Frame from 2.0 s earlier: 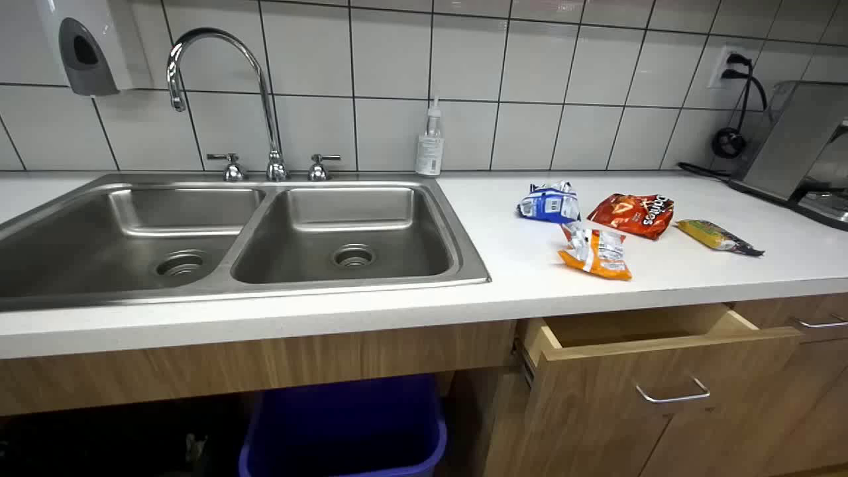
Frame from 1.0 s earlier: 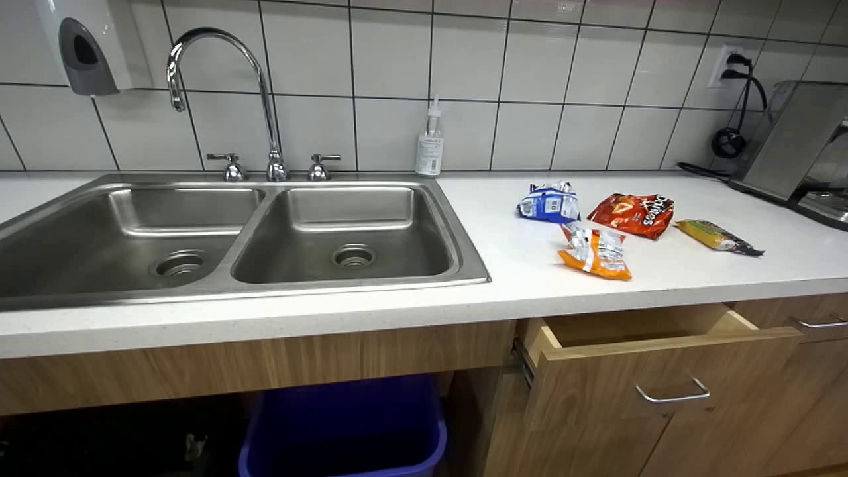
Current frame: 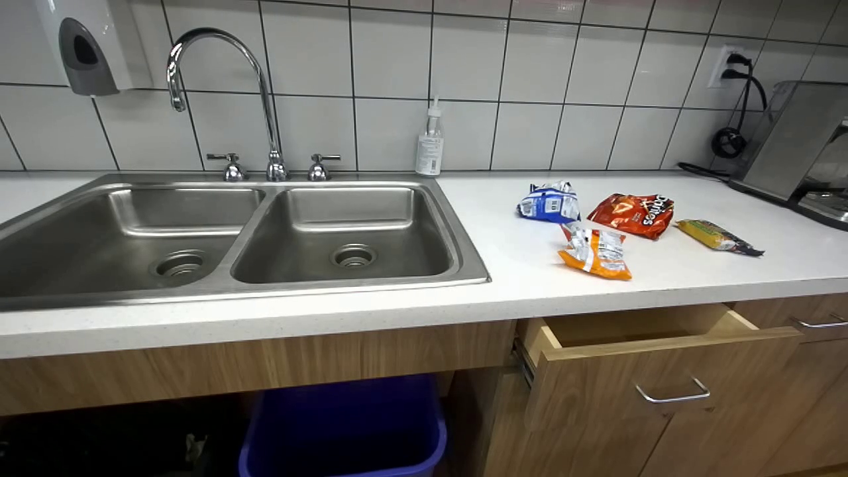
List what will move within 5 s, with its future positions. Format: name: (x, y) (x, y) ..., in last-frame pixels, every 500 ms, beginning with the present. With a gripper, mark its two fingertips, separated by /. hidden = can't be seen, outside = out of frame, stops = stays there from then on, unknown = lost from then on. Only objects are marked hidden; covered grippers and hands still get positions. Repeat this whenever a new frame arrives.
gripper: outside outside outside/(833, 199) (845, 219)/(792, 224) (812, 242)/(761, 251) (783, 263)/(733, 275) (762, 281)/(712, 294) (741, 289)/(691, 301) (720, 294)/(670, 304) (709, 302)/(661, 313) (704, 311)/(658, 322)

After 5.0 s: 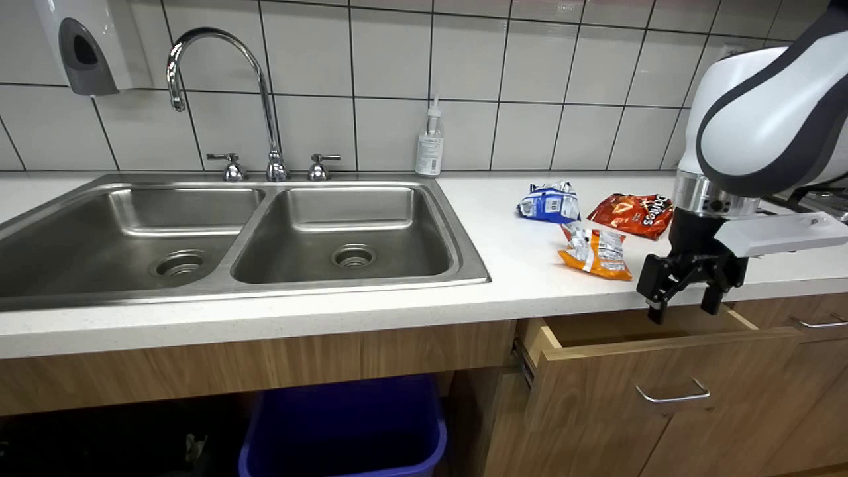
wooden drawer: (647, 355) (647, 355) (647, 355) (647, 355) (648, 357) (650, 359) (652, 360) (666, 375) (681, 391) (687, 395) (689, 397)
gripper: (704, 311)/(658, 322) (700, 313)/(654, 323) (701, 315)/(654, 325) (692, 323)/(647, 335) (688, 325)/(643, 336) (691, 331)/(645, 342) (701, 342)/(654, 353) (724, 363)/(674, 374) (756, 392)/(703, 404) (764, 401)/(708, 413) (769, 406)/(712, 419)

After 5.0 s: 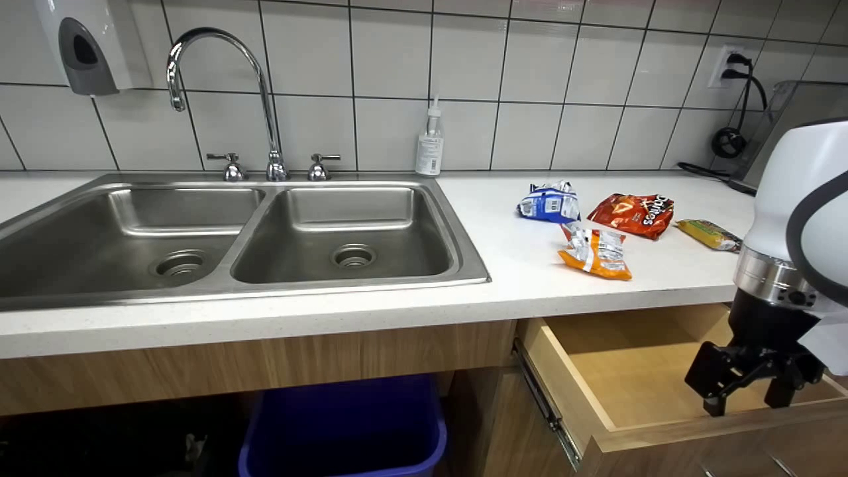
gripper: (769, 406)/(712, 419) (779, 416)/(721, 429) (766, 402)/(707, 412) (751, 365)/(694, 374) (745, 336)/(688, 344) (732, 311)/(676, 319) (708, 275)/(654, 281) (695, 246)/(643, 252) (671, 221)/(625, 228) (642, 209)/(601, 215) (619, 209)/(581, 215)

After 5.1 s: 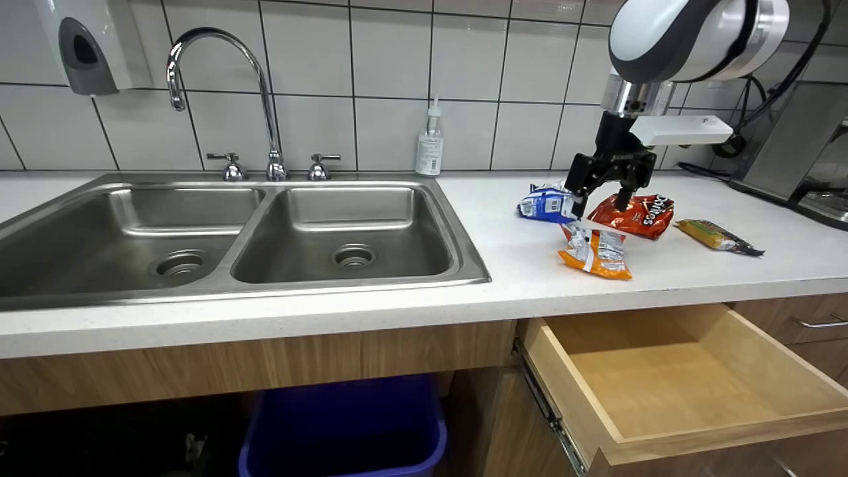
orange Cheetos bag: (595, 252) (595, 252) (595, 252) (596, 252) (596, 253) (598, 257) (602, 262) (614, 273) (637, 295) (642, 336) (644, 379)
gripper: (617, 209)/(579, 216) (600, 218)/(564, 225) (582, 237)/(547, 245) (577, 240)/(543, 249) (579, 240)/(545, 250) (586, 248)/(551, 258) (594, 252)/(560, 264) (610, 261)/(576, 275) (631, 271)/(597, 287) (653, 275)/(619, 294) (658, 268)/(623, 287)

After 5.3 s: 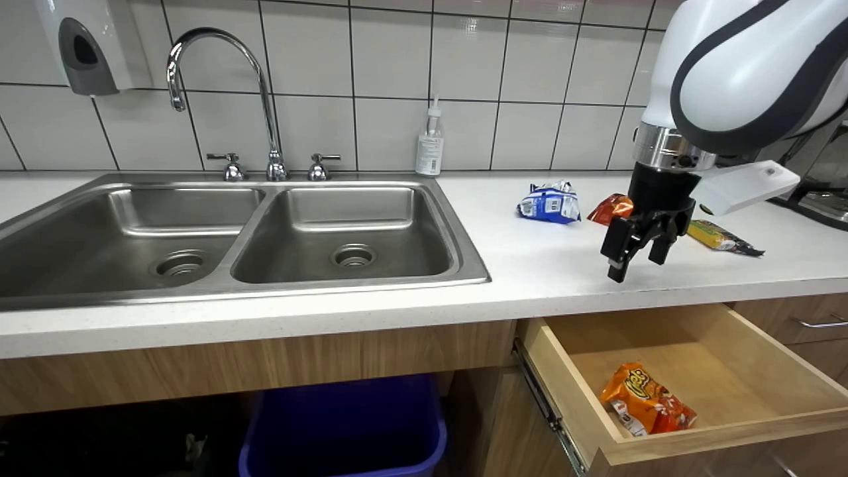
gripper: (652, 261)/(617, 280) (646, 245)/(611, 262) (646, 242)/(610, 259) (640, 230)/(602, 245) (641, 209)/(602, 221) (630, 196)/(590, 204) (611, 187)/(572, 192) (597, 181)/(560, 186) (586, 176)/(550, 181) (577, 177)/(543, 183) (568, 180)/(535, 186)

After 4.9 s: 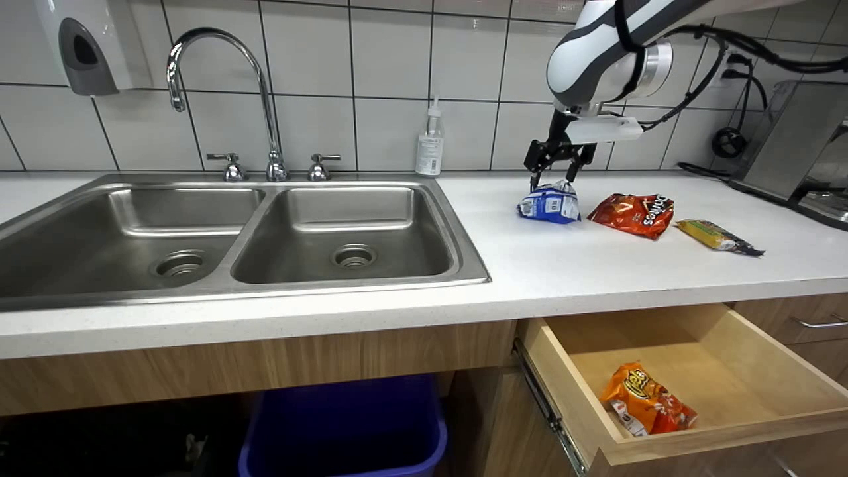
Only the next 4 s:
blue and white snack bag: (550, 203) (550, 203) (550, 203) (550, 203) (551, 206) (556, 211) (564, 218) (577, 228) (594, 238)
gripper: (569, 180)/(536, 186) (565, 183)/(534, 189) (563, 188)/(533, 195) (559, 189)/(530, 196) (560, 196)/(530, 203) (563, 202)/(533, 209) (577, 208)/(546, 215) (594, 217)/(562, 225) (616, 225)/(581, 234)

